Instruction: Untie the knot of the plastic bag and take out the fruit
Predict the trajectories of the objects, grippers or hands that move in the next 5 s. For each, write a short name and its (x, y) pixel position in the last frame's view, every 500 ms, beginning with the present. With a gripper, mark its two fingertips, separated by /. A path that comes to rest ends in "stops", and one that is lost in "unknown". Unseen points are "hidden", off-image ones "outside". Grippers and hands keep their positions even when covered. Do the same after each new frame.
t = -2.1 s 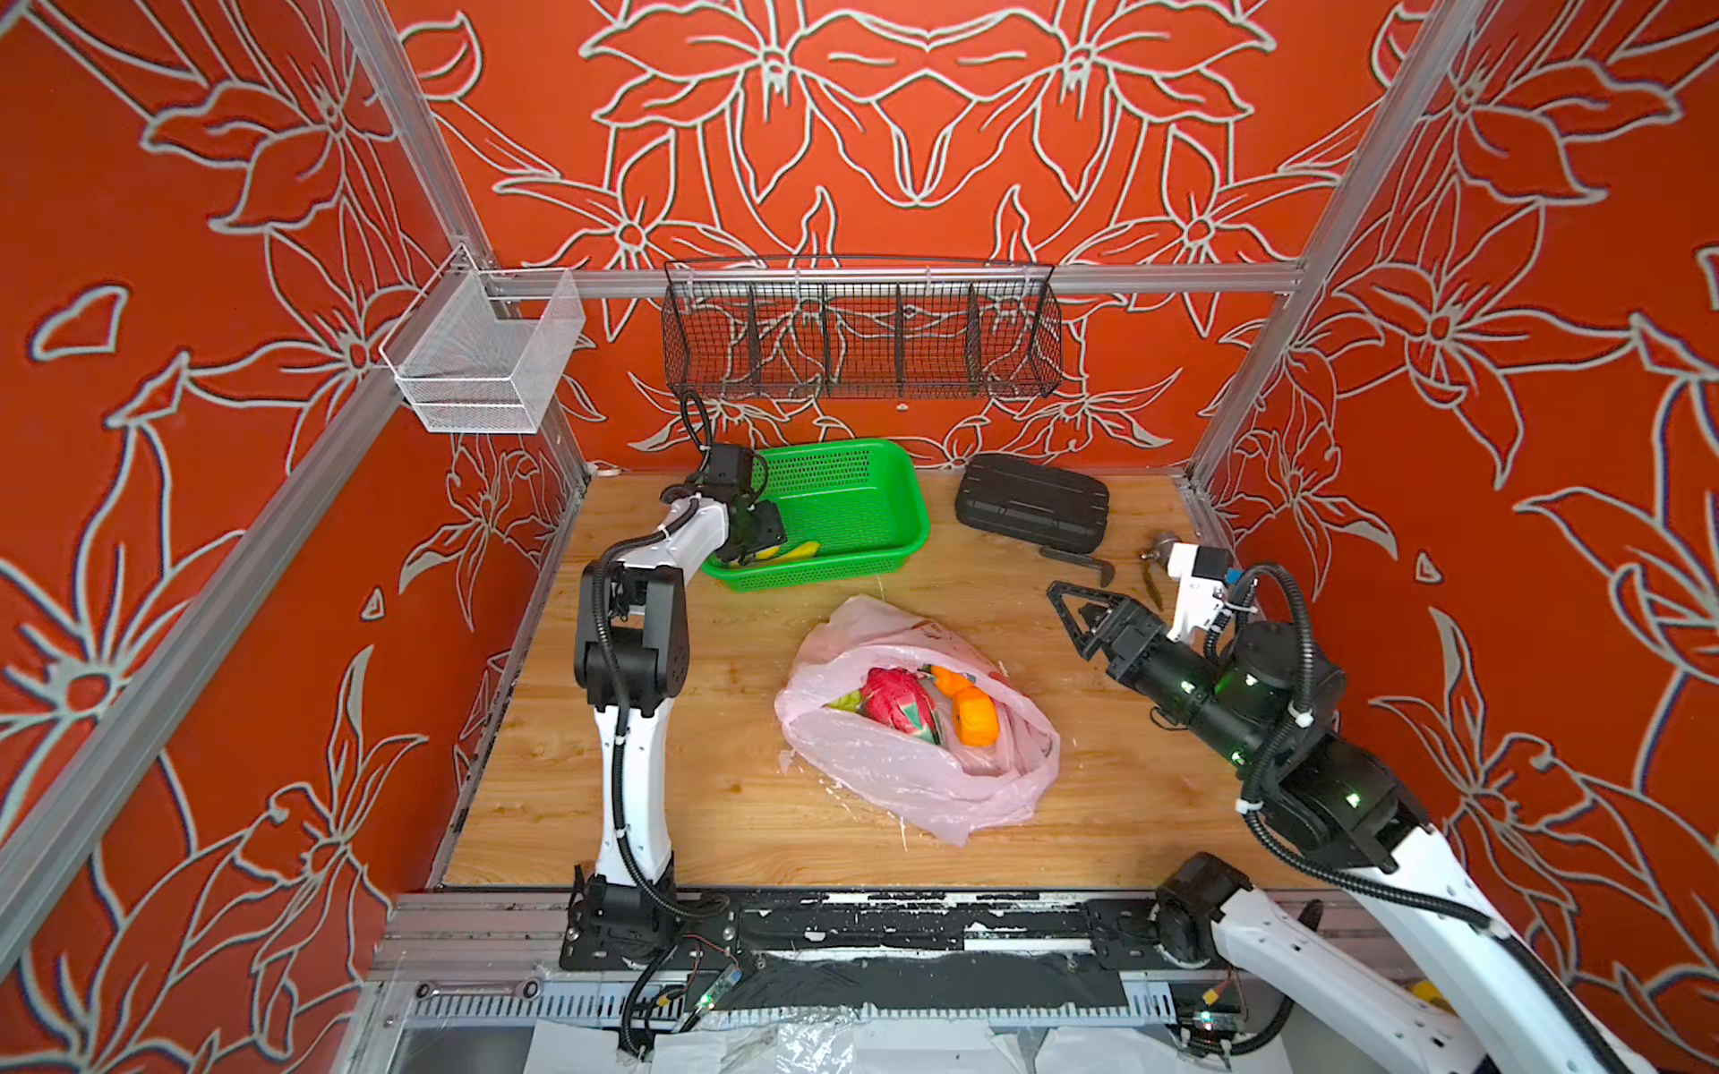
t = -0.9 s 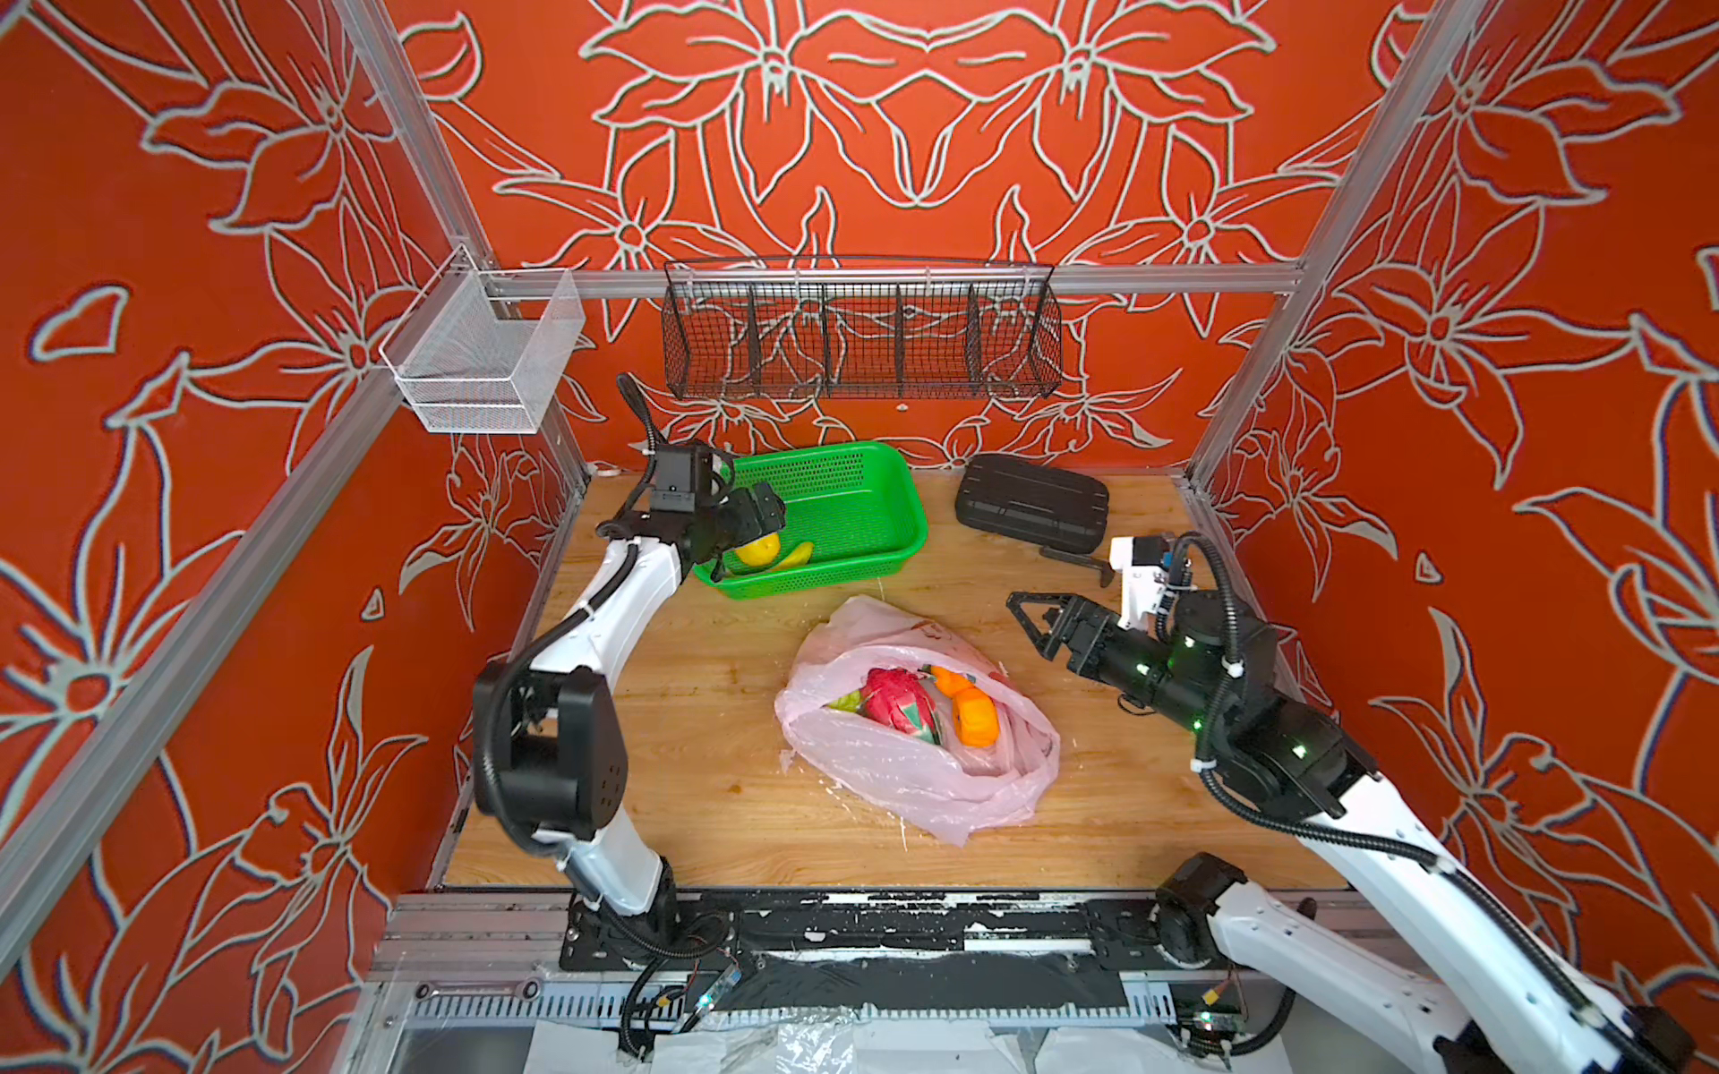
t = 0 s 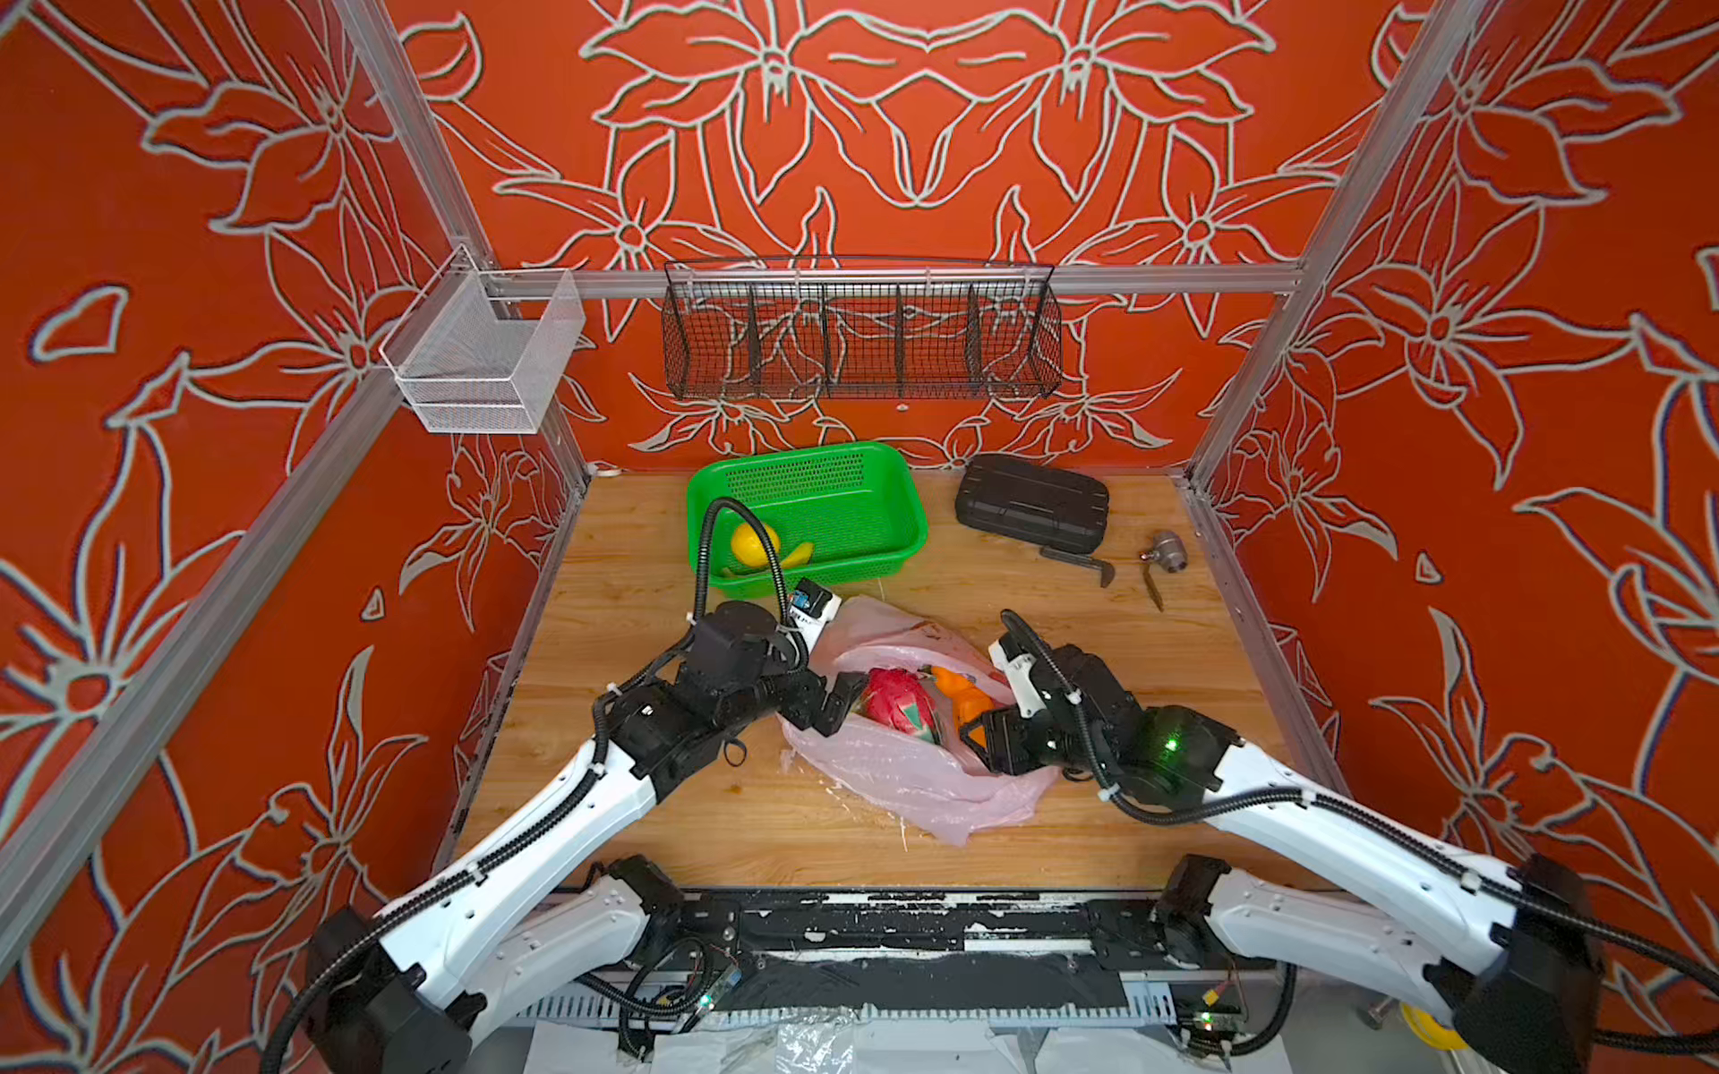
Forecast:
orange: (975, 717) (972, 714) hidden hidden (957, 697) (959, 677) (960, 603) (949, 565) (945, 560) (937, 551) (877, 511)
left gripper: (830, 733)/(865, 677) (822, 720)/(851, 674) (821, 709)/(843, 667) (823, 705)/(842, 667) (827, 701)/(848, 661) (838, 693)/(875, 640) (860, 685)/(915, 628) (892, 654)/(954, 602) (905, 637)/(969, 589) (906, 619)/(964, 571) (865, 570)/(902, 517)
right gripper: (962, 728)/(997, 768) (956, 720)/(980, 760) (947, 698)/(968, 744) (947, 692)/(969, 740) (949, 687)/(975, 736) (956, 672)/(992, 722) (968, 597)/(1009, 646) (965, 557)/(1012, 611) (964, 550)/(1011, 610) (977, 551)/(1021, 618) (1016, 563)/(1056, 633)

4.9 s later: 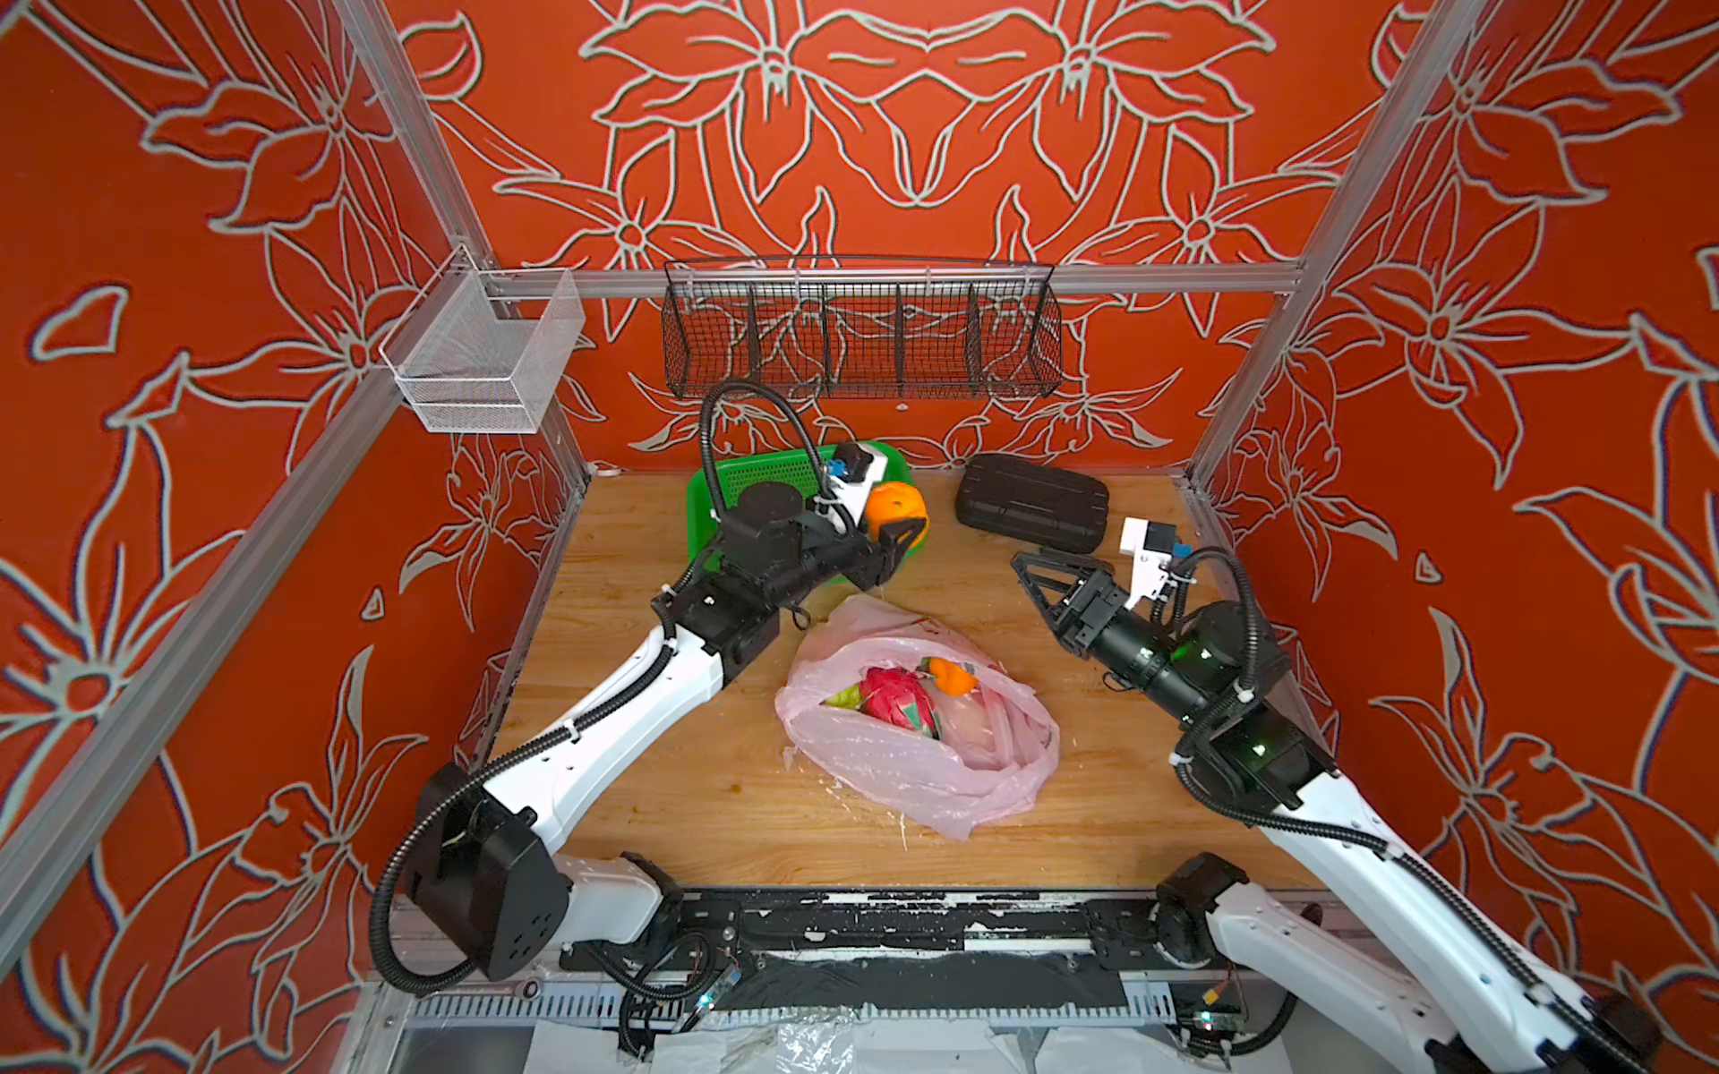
orange: (894, 513) (808, 505) hidden hidden (817, 548) hidden (814, 548) hidden hidden hidden hidden
left gripper: (878, 580)/(921, 524) (811, 529)/(827, 489) (817, 539)/(829, 504) (829, 552)/(838, 517) (838, 552)/(841, 514) (857, 608)/(888, 560) (870, 674)/(920, 626) (861, 666)/(897, 628) (852, 658)/(873, 630) (847, 657)/(863, 633) (843, 661)/(859, 636)
right gripper: (1015, 556)/(1056, 628) (1018, 591)/(1058, 652) (1020, 596)/(1058, 656) (1022, 600)/(1058, 659) (1023, 601)/(1058, 661) (993, 620)/(1031, 675) (958, 662)/(999, 709) (934, 727)/(969, 767) (910, 792)/(939, 826) (901, 762)/(926, 805) (889, 701)/(905, 749)

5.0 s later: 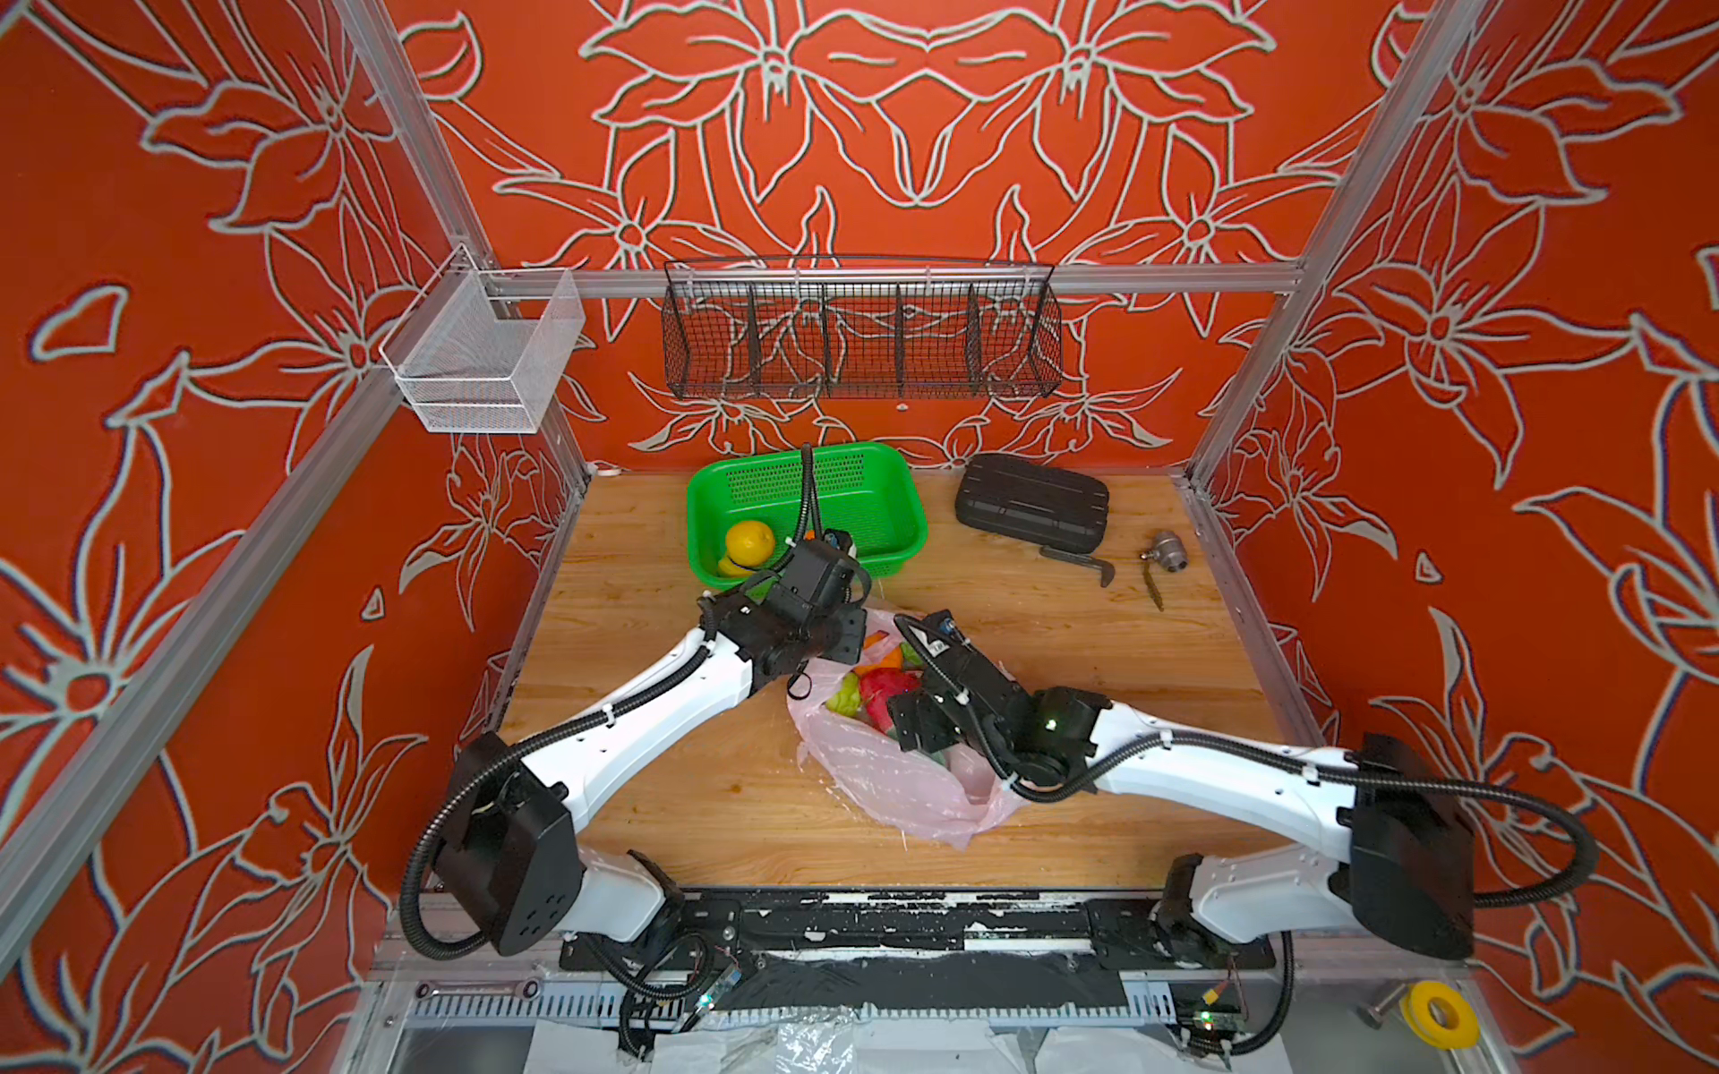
red dragon fruit: (892, 706) (888, 707) (885, 708) (891, 704) (914, 668) (940, 622) (940, 615) (935, 607) (935, 604) (889, 564) (840, 512)
left gripper: (843, 661)/(859, 636) (830, 663)/(847, 639) (825, 663)/(841, 639) (825, 660)/(841, 636) (831, 655)/(849, 626) (854, 641)/(874, 593) (908, 639)/(932, 593) (945, 639)/(954, 591) (945, 639)/(954, 591) (897, 601)/(921, 561) (833, 543)/(857, 496)
right gripper: (889, 701)/(905, 749) (870, 700)/(890, 746) (858, 707)/(880, 750) (866, 710)/(891, 754) (884, 687)/(920, 737) (909, 644)/(947, 699) (916, 639)/(954, 693) (921, 636)/(954, 690) (927, 631)/(956, 687) (1018, 556)/(962, 615) (1030, 579)/(977, 625)

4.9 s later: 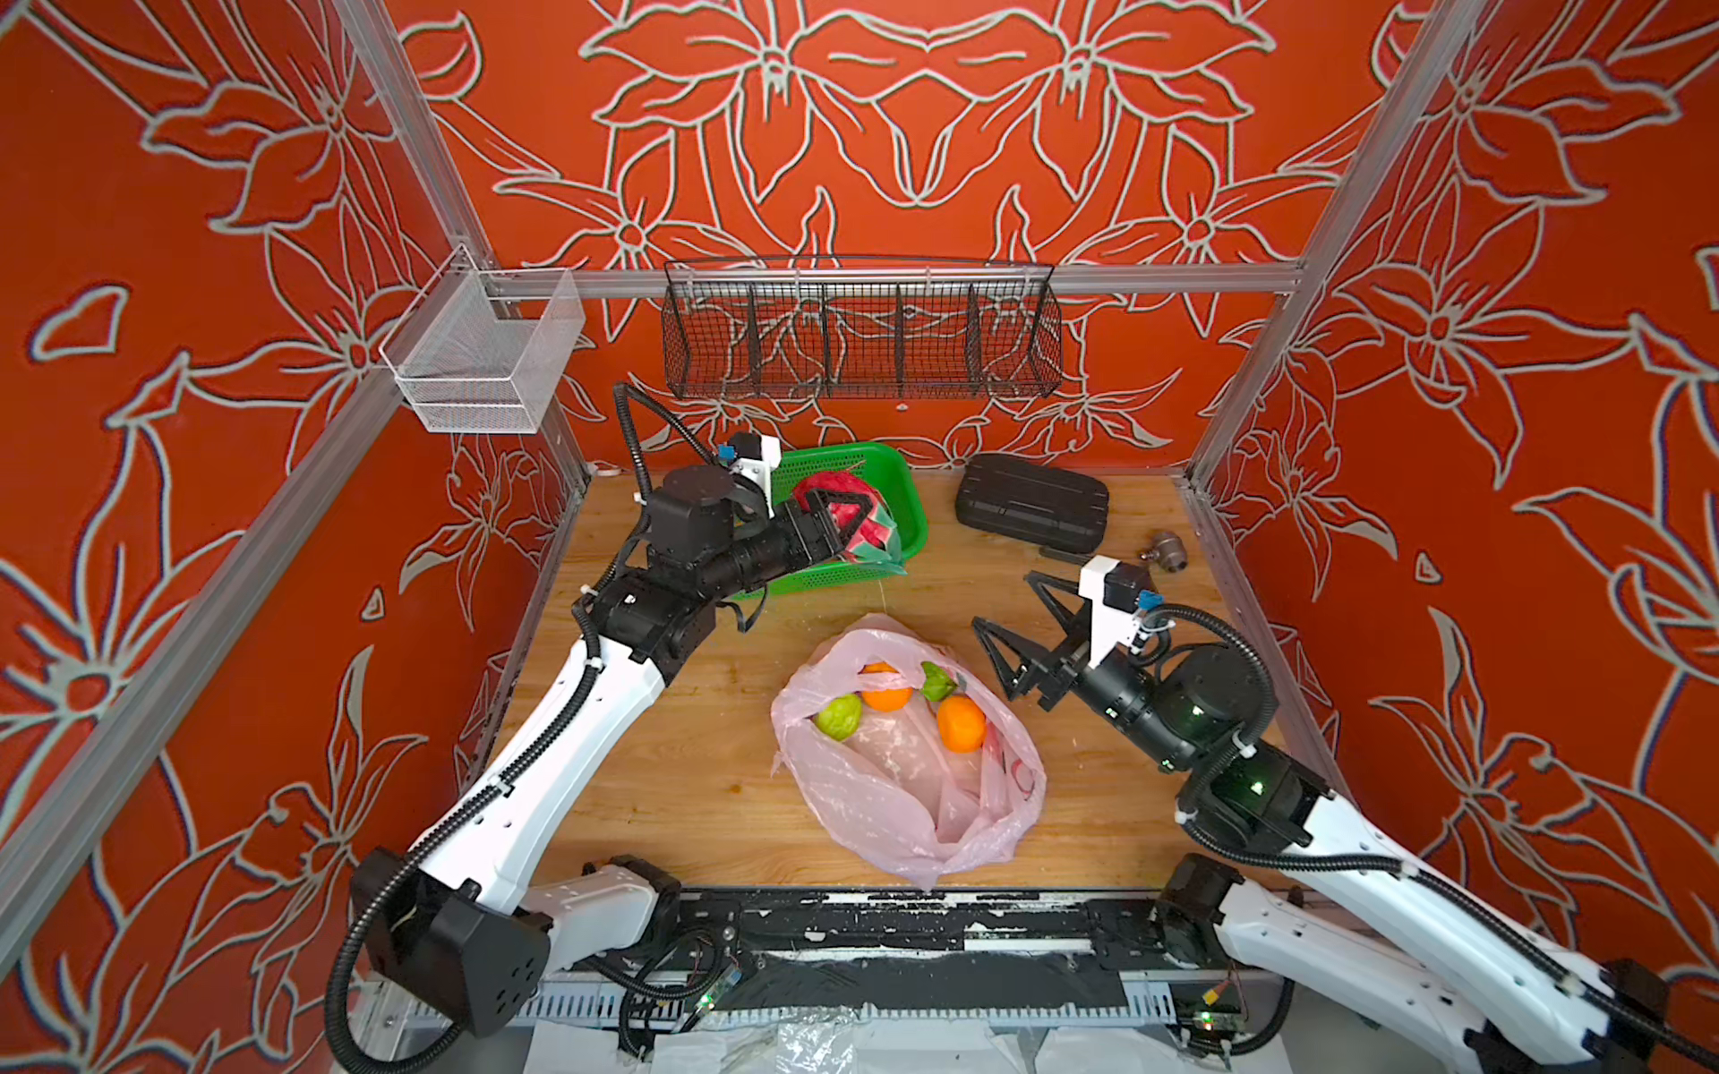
left gripper: (843, 550)/(868, 502) (792, 516)/(817, 470) (790, 534)/(808, 486) (802, 513)/(820, 465) (808, 521)/(825, 465) (808, 529)/(825, 467) (795, 505)/(814, 440) (822, 587)/(847, 526) (849, 669)/(881, 612) (828, 717)/(858, 671) (822, 702)/(849, 661)
right gripper: (1029, 577)/(975, 623) (1034, 588)/(986, 631) (1037, 596)/(988, 634) (1056, 601)/(1005, 638) (1072, 601)/(1018, 636) (1072, 601)/(1018, 636) (1072, 601)/(1018, 636) (1002, 648)/(998, 690) (932, 695)/(978, 744) (919, 741)/(958, 787) (931, 731)/(951, 779)

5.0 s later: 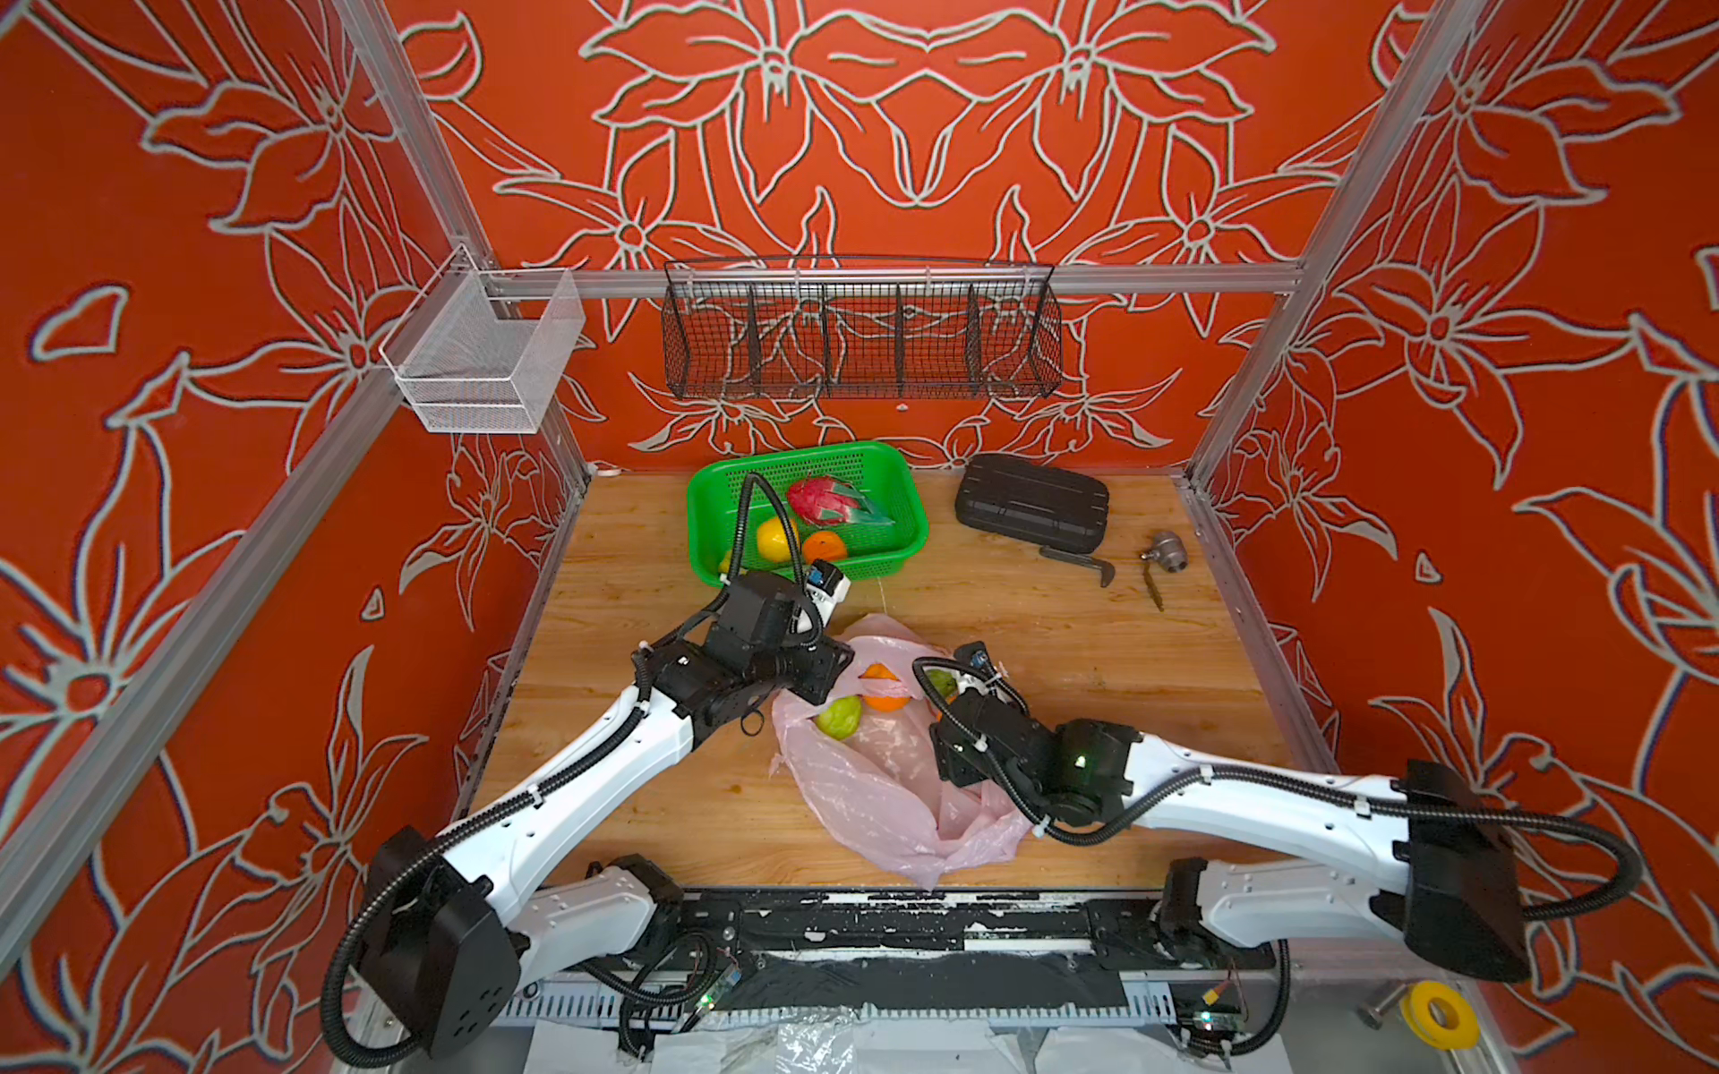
orange: hidden hidden hidden hidden hidden (951, 663) (969, 589) (956, 570) (951, 564) (942, 557) (872, 521)
left gripper: (822, 701)/(849, 661) (827, 692)/(849, 657) (830, 687)/(849, 655) (830, 687)/(849, 655) (832, 686)/(854, 648) (833, 686)/(869, 641) (846, 681)/(903, 630) (889, 659)/(954, 613) (911, 639)/(975, 596) (904, 625)/(964, 581) (859, 580)/(898, 531)
right gripper: (932, 730)/(951, 779) (929, 718)/(946, 765) (927, 713)/(944, 760) (927, 714)/(945, 763) (925, 707)/(958, 756) (937, 662)/(976, 713) (958, 581)/(999, 635) (952, 562)/(999, 618) (948, 553)/(999, 612) (959, 550)/(1008, 615) (997, 559)/(1039, 629)

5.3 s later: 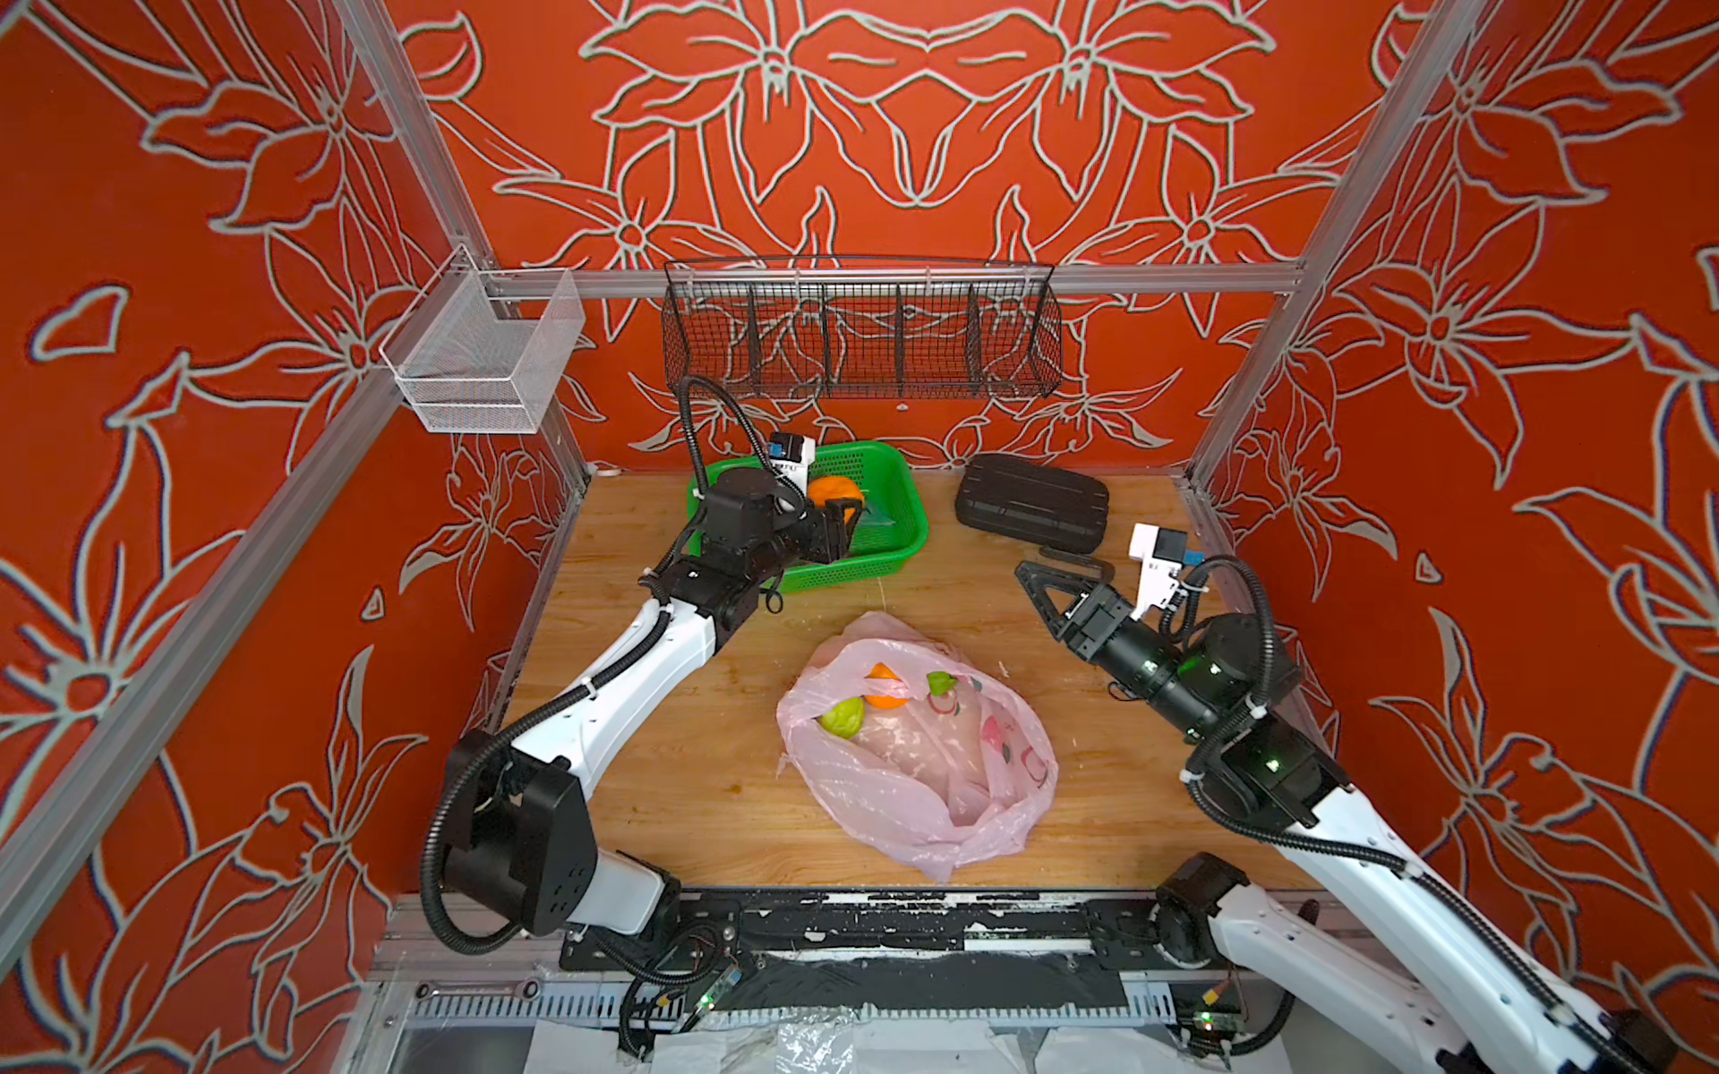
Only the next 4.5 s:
orange: (835, 502) hidden hidden hidden hidden (760, 556) hidden (752, 556) stops
left gripper: (835, 556)/(862, 505) (765, 548)/(782, 513) (761, 564)/(786, 535) (759, 569)/(793, 546) (767, 561)/(793, 533) (791, 562)/(810, 521) (847, 634)/(885, 584) (838, 714)/(868, 671) (833, 696)/(854, 662) (835, 687)/(851, 655)
right gripper: (1018, 564)/(1056, 636) (1013, 572)/(1050, 639) (1010, 572)/(1046, 642) (1007, 572)/(1045, 642) (1008, 574)/(1046, 643) (1003, 585)/(1043, 651) (966, 638)/(1015, 694) (911, 738)/(962, 781) (866, 821)/(910, 854) (837, 820)/(878, 858)

